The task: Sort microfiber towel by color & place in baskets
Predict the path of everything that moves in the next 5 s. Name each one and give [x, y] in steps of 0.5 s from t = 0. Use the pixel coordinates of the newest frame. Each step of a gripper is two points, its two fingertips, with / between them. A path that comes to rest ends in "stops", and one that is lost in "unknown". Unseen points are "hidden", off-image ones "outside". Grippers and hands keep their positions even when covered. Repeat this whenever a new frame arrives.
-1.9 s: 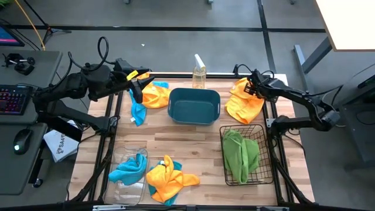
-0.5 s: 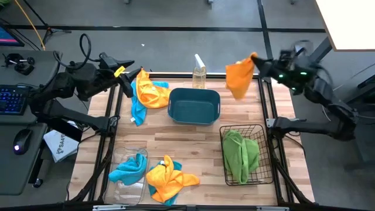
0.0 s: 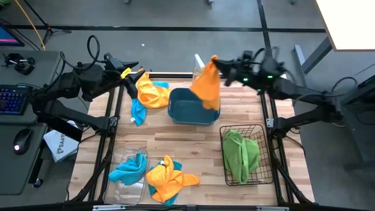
orange towel: [207, 84] [190, 93] [192, 99] [193, 106] [195, 110] stops
orange towel: [152, 93] [152, 93] [152, 93] [152, 93] [152, 93] [152, 93] [153, 94] [152, 85] [151, 77] [164, 74] [187, 87]
robot's left gripper: [139, 63]/[145, 70] [138, 63]/[144, 71] [138, 64]/[144, 71] [139, 64]/[144, 71] [143, 72]/[148, 79] [141, 94]/[147, 98] [142, 91]/[148, 94] [141, 93]/[146, 96] [144, 80]/[144, 80] [154, 55]/[154, 55] [186, 75]/[186, 75]
robot's right gripper: [213, 60]/[213, 60] [194, 79]/[194, 79] [199, 93]/[199, 93] [192, 97]/[194, 96] [194, 110]/[199, 105] [200, 105]/[202, 100] [206, 98]/[209, 93] [206, 97]/[210, 91] [206, 96]/[210, 91] [205, 94]/[208, 88] [209, 93]/[212, 86]

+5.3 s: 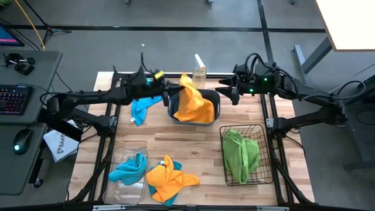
orange towel: [190, 101] [187, 107] [186, 108] [188, 108] [189, 108] stops
robot's left gripper: [184, 87]/[184, 87] [180, 101]/[181, 101] [182, 97]/[184, 104] [185, 102]/[187, 109] [184, 93]/[186, 101] [194, 104]/[194, 105] [193, 109]/[193, 110] [182, 104]/[182, 105] [169, 143]/[168, 151] [165, 162]/[160, 173] [168, 176]/[163, 186]
robot's right gripper: [215, 89]/[218, 83] [216, 87]/[220, 80] [215, 87]/[220, 81] [211, 90]/[216, 84] [212, 91]/[217, 85] [212, 91]/[217, 85] [212, 90]/[217, 85] [209, 89]/[213, 83] [201, 110]/[202, 102] [202, 135]/[202, 127] [204, 140]/[204, 132]

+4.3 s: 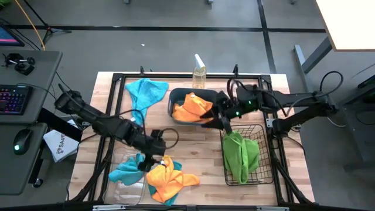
orange towel: [169, 180] [170, 180] [170, 180] [178, 168] [196, 106] [195, 107] [193, 107] stops
robot's left gripper: [163, 152]/[160, 163] [167, 177]/[161, 187] [164, 174]/[161, 183] [181, 147]/[181, 147] [192, 77]/[192, 77] [202, 105]/[202, 105] [207, 100]/[207, 100] [186, 99]/[186, 99] [187, 107]/[187, 108] [184, 97]/[188, 104] [154, 83]/[161, 89]
robot's right gripper: [201, 125]/[200, 118] [203, 139]/[204, 131] [204, 141]/[204, 132] [207, 142]/[205, 132] [222, 127]/[217, 116] [222, 132]/[218, 121] stops

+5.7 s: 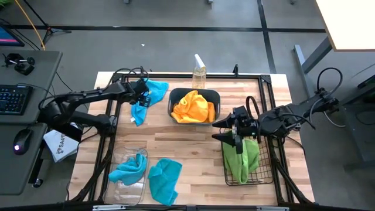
light blue towel: [145, 98] [148, 100] [150, 101] [151, 105] [157, 157] [138, 168] [127, 173] [121, 173] [128, 171] stops
robot's left gripper: [133, 99]/[142, 101] [137, 103]/[145, 106] [145, 105]/[145, 105] [142, 98]/[142, 98] [140, 159]/[140, 159] [116, 178]/[116, 178] [106, 178]/[106, 178] [108, 176]/[108, 176] [123, 176]/[123, 176] [130, 182]/[130, 182] [132, 181]/[132, 183]

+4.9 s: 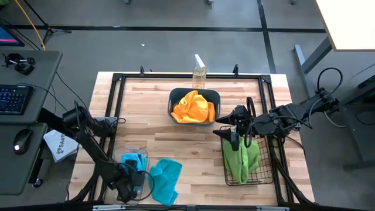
teal towel: [164, 181] [164, 181] [164, 181] [164, 181] [164, 182] [163, 178] [159, 168] [153, 163] [143, 168] [133, 173] [131, 174]
robot's left gripper: [132, 181]/[132, 182] [129, 176]/[128, 184] [145, 163]/[145, 172] [170, 167]/[166, 177] [168, 169]/[166, 179] [167, 170]/[166, 176] [177, 159]/[177, 159] [133, 163]/[133, 163] [123, 154]/[123, 154] [131, 176]/[131, 176] [130, 176]/[130, 176]

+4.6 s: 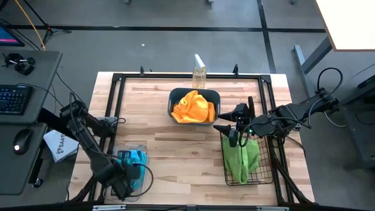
robot's left gripper: [127, 173]/[127, 173] [132, 175]/[132, 175] [138, 176]/[138, 176] [135, 174]/[134, 179] [135, 155]/[135, 165] [153, 98]/[156, 106] [150, 113]/[150, 113] [147, 114]/[147, 114] stops
robot's right gripper: [214, 126]/[218, 117] [214, 126]/[218, 117] [214, 126]/[218, 117] [214, 126]/[218, 117] [214, 126]/[219, 117] [215, 127]/[218, 116] [234, 123]/[234, 123] [241, 123]/[241, 123] [238, 122]/[238, 122] [247, 117]/[247, 117] [240, 122]/[240, 122]

